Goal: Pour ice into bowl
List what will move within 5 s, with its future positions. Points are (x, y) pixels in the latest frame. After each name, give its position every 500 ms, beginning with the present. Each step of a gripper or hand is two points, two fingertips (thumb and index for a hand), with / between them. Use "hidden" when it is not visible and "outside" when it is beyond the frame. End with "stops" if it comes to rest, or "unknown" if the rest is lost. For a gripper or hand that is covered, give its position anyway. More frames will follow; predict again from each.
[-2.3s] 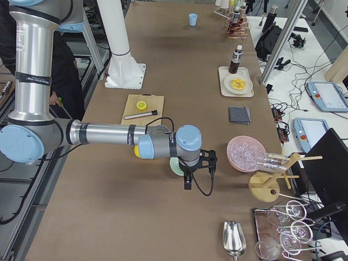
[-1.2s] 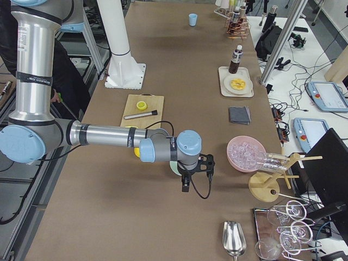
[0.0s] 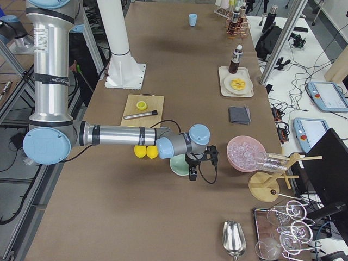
light green bowl: (181, 164) (181, 164) (181, 164) (183, 161) (188, 151) (193, 142) (199, 126) (206, 100) (209, 79) (202, 69) (194, 59)
robot's left gripper: outside outside/(202, 2) (191, 3)/(200, 6) (190, 6)/(199, 9) (190, 9)/(198, 12) (190, 12)/(198, 15) (187, 17)/(196, 20) (186, 19)/(195, 22) (185, 19)/(194, 22) stops
robot's right gripper: (190, 162)/(191, 178) (189, 166)/(191, 180) (188, 168)/(189, 179) (188, 171)/(188, 175) (188, 171)/(188, 172) (193, 158)/(193, 159) (201, 136)/(201, 137) (211, 106)/(211, 107) (211, 81)/(211, 81) (203, 65)/(203, 66) (193, 58)/(193, 58)

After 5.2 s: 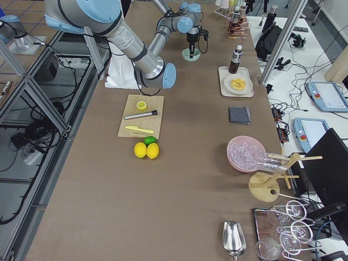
light green bowl: (191, 54) (189, 57) (187, 60) stops
light blue cup: hidden hidden hidden hidden hidden hidden hidden (194, 43) (194, 45) (194, 50) (194, 54)
robot's left gripper: (187, 18)/(193, 20) (192, 17)/(198, 19) (197, 17)/(203, 19) (198, 15)/(205, 18) (197, 18)/(204, 21) (193, 27)/(201, 30) (188, 34)/(196, 37) (189, 40)/(197, 42) (192, 47)/(200, 48) (191, 53)/(200, 53) (190, 58)/(199, 57)
robot's right gripper: (191, 58)/(191, 58) (188, 62)/(188, 62) (187, 65)/(187, 66) (192, 58)/(193, 62) (208, 56)/(209, 61) (222, 75)/(226, 82) (229, 104)/(233, 113) (226, 129)/(229, 142) (216, 145)/(218, 163) (207, 153)/(208, 171) (203, 162)/(204, 181)

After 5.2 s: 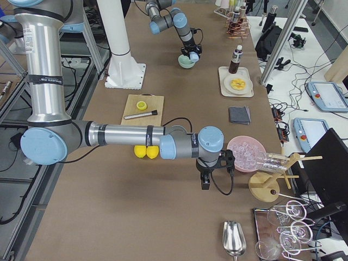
robot's right gripper: (203, 166)/(204, 185) (204, 165)/(205, 184) (203, 163)/(204, 182) (203, 162)/(204, 181) stops

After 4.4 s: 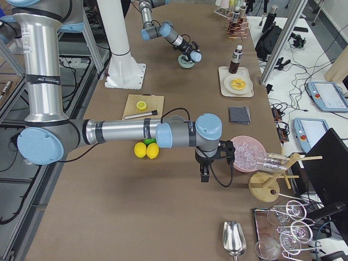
light blue cup: (195, 56) (195, 56) (196, 55) (196, 52) (197, 47) (197, 42) (197, 35) (196, 31) (195, 26) (194, 23) (194, 22)
human hand: outside outside outside outside outside outside (78, 44)/(75, 47) (77, 48)/(74, 51) (76, 52)/(73, 55) (74, 54)/(72, 58) (72, 55)/(69, 59)
robot's left gripper: (195, 62)/(200, 55) (195, 61)/(200, 54) (196, 61)/(201, 53) (192, 63)/(198, 56) (193, 55)/(200, 50) (194, 46)/(202, 42) (193, 38)/(201, 36) (191, 29)/(198, 30) (188, 22)/(195, 24) (189, 19)/(195, 21) (190, 18)/(196, 20)
robot's right gripper: (203, 160)/(204, 179) (203, 160)/(204, 179) (204, 160)/(204, 179) (204, 159)/(205, 178) (205, 159)/(206, 178) (209, 155)/(210, 173) (216, 139)/(216, 156) (220, 118)/(219, 132) (215, 98)/(214, 109) (205, 76)/(204, 85) (193, 62)/(192, 70)

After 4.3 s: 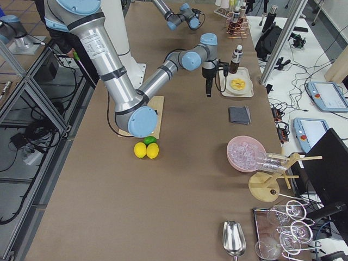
light green bowl: hidden hidden hidden (187, 61) (187, 61) (187, 61) (188, 60) (192, 62) (201, 66) (209, 69) (211, 85)
robot's left gripper: (189, 20)/(195, 22) (190, 18)/(196, 20) (190, 18)/(197, 20) (189, 18)/(198, 21) (191, 17)/(199, 20) (194, 12)/(203, 16) (199, 4)/(207, 9) outside/(210, 1) outside outside outside
robot's right gripper: (210, 86)/(208, 95) (198, 67)/(197, 76) (187, 59)/(187, 67) (186, 58)/(186, 65) (188, 61)/(188, 68) (189, 64)/(189, 69) (188, 66)/(188, 66) (193, 64)/(193, 64) (206, 61)/(206, 61) (215, 70)/(215, 70) (217, 92)/(217, 92)

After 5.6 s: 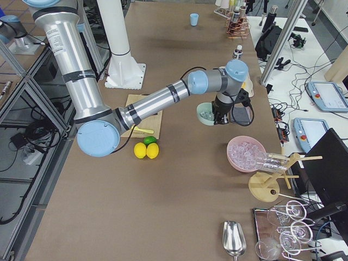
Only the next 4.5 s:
light green bowl: (209, 114) (212, 134) (214, 149) (215, 154) (213, 160) (207, 166) (204, 169) stops
robot's right gripper: (215, 123)/(215, 124) (216, 147)/(216, 148) (221, 160)/(221, 161) (222, 163)/(222, 164) (218, 171)/(219, 172) (211, 177)/(212, 177) (208, 179)/(209, 180) (211, 173)/(214, 181) (222, 159)/(227, 175) (221, 152)/(224, 171)

